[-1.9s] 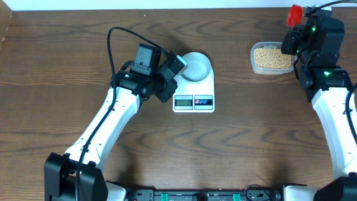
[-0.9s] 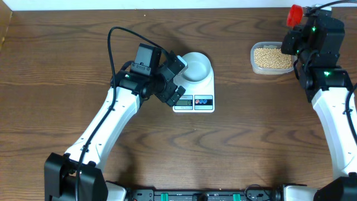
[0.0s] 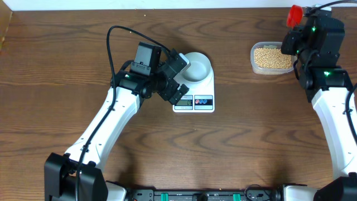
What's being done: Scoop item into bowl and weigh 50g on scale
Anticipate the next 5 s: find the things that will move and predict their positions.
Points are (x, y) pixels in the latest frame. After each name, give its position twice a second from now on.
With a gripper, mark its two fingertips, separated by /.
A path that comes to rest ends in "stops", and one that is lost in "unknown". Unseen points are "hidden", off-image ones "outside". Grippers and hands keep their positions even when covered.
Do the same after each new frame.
red measuring scoop: (295, 18) (295, 20) (294, 23) (289, 37) (284, 59) (283, 59) (283, 57) (283, 56) (283, 56) (280, 56) (277, 56)
robot's right gripper: (295, 29)/(295, 29) (295, 30)/(295, 30) (295, 32)/(295, 32) (290, 46)/(290, 46) (285, 67)/(285, 67) (285, 64)/(285, 64) (283, 62)/(283, 62) (285, 62)/(285, 62) (283, 63)/(283, 63) (279, 64)/(279, 64) (275, 62)/(275, 62)

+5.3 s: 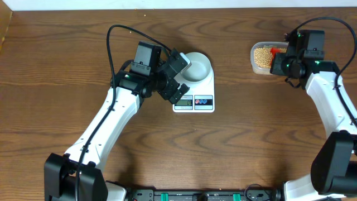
robot's right gripper: (277, 62)/(277, 62) (276, 64)/(276, 64) (276, 69)/(276, 69) (278, 70)/(278, 70) (281, 70)/(281, 70) (280, 69)/(280, 69) (288, 68)/(288, 68) (286, 69)/(286, 69) (283, 68)/(283, 68) (280, 66)/(280, 66) (275, 68)/(275, 68)

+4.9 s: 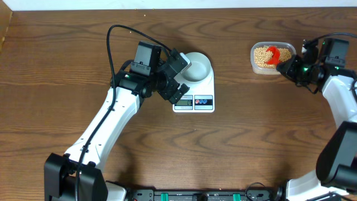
red measuring scoop: (273, 56) (272, 56) (271, 56) (272, 56) (273, 55) (271, 53) (268, 48) (250, 45) (228, 43) (206, 44) (199, 49)
robot's right gripper: (278, 66)/(278, 66) (272, 68)/(272, 68) (274, 67)/(274, 67) (276, 67)/(276, 67) (282, 67)/(282, 67) (280, 66)/(280, 66) (278, 62)/(278, 62) (266, 55)/(266, 55) (243, 54)/(243, 54) (220, 58)/(220, 58) (214, 63)/(214, 63)

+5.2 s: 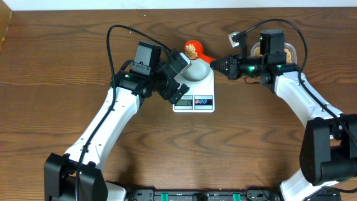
red measuring scoop: (196, 51) (197, 55) (198, 57) (197, 59) (197, 59) (197, 59) (197, 59) (197, 59) (195, 60) stops

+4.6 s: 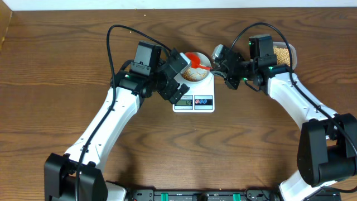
red measuring scoop: (194, 61) (194, 58) (194, 45) (213, 39) (232, 35) (249, 41) (262, 56) (266, 59) stops
robot's left gripper: (170, 69)/(187, 89) (170, 69)/(187, 89) (170, 69)/(187, 89) (170, 69)/(187, 89) (170, 69)/(187, 89) (170, 69)/(187, 89) (170, 69)/(187, 89) (170, 69)/(187, 89) (170, 70)/(187, 90) (167, 71)/(185, 92) (158, 72)/(178, 94)
robot's right gripper: (212, 71)/(212, 71) (212, 69)/(212, 69) (212, 58)/(212, 58) (228, 43)/(228, 43) (240, 52)/(240, 52) (256, 65)/(256, 65) (268, 75)/(268, 75) (270, 76)/(270, 76) stops

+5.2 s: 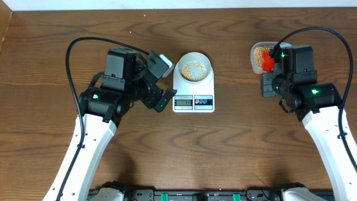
red measuring scoop: (268, 61) (271, 58) (275, 59) (284, 58) (283, 54) hidden hidden hidden (274, 60) (269, 58) (269, 56)
robot's left gripper: (154, 72)/(175, 93) (159, 73)/(178, 94) stops
robot's right gripper: (270, 77)/(270, 77) (272, 74)/(272, 74) (276, 75)/(276, 75) (286, 73)/(286, 73) (286, 61)/(286, 61) (291, 59)/(291, 59) (286, 63)/(286, 63) (282, 62)/(282, 62) (276, 63)/(276, 63) stops

